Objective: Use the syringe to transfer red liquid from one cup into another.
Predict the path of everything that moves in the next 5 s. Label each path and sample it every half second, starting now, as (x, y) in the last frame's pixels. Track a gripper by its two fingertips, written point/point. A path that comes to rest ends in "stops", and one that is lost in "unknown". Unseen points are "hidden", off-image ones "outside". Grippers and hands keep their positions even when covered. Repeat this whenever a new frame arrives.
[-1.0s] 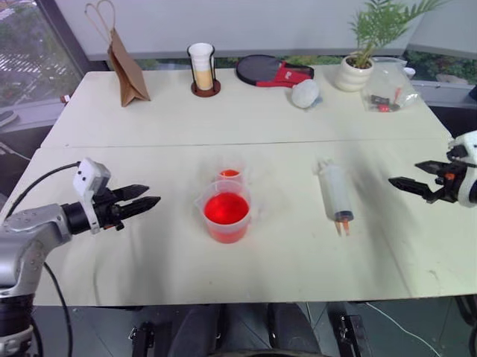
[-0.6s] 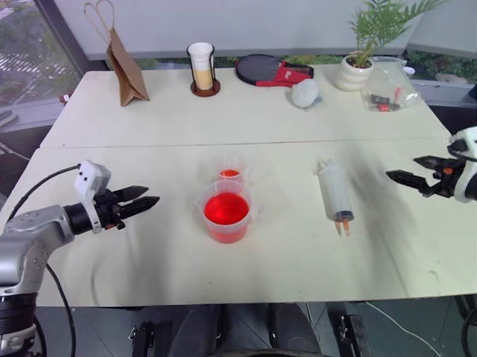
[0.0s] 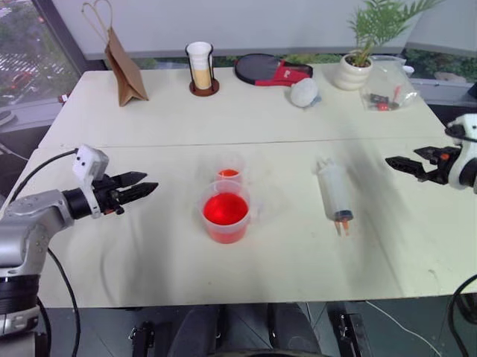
large clear plastic syringe: (336, 193) (336, 193) (338, 193) (324, 152) (249, 137) (225, 159) (220, 165) (220, 164) (223, 161) (225, 158) (240, 123)
left gripper: (159, 184)/(148, 174) (180, 162)/(176, 141) (203, 181)/(200, 160) (189, 165)/(183, 147) (180, 142)/(175, 124) (185, 131)/(181, 111) (200, 125)/(198, 101) (213, 131)/(214, 106) (207, 124)/(206, 99) (200, 118)/(198, 93) (170, 129)/(165, 110)
right gripper: (385, 160)/(413, 151) (344, 177)/(353, 171) (323, 185)/(330, 178) (305, 139)/(313, 135) (230, 125)/(252, 113) (206, 151)/(229, 134) (202, 159)/(223, 143) (202, 160)/(223, 144) (204, 158)/(227, 143) (207, 156)/(230, 142) (224, 116)/(248, 106)

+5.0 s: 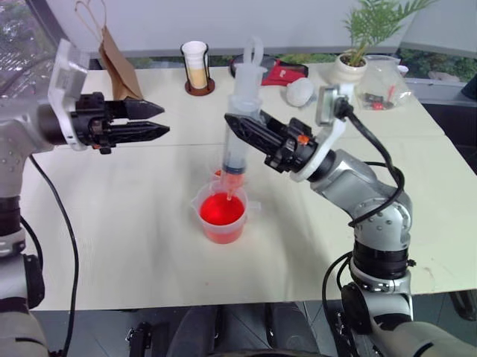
large clear plastic syringe: (240, 123) (234, 89) (220, 105) (221, 108) (220, 112) (220, 118) (219, 103) (218, 88) (259, 120) (303, 163) (331, 190)
left gripper: (170, 129)/(165, 110) (176, 112)/(168, 93) (208, 45)/(197, 22) (216, 53)/(213, 39) (217, 62)/(216, 52) (214, 75)/(212, 66) (197, 70)/(188, 55) (180, 65)/(164, 45) (188, 110)/(177, 84) (214, 151)/(210, 118) (227, 169)/(227, 133)
right gripper: (224, 116)/(248, 106) (218, 78)/(240, 72) (204, 102)/(225, 91) (205, 107)/(226, 95) (204, 111)/(225, 98) (204, 115)/(224, 101) (202, 96)/(224, 83) (200, 77)/(224, 65) (243, 105)/(261, 95) (286, 147)/(298, 139) (314, 172)/(322, 165)

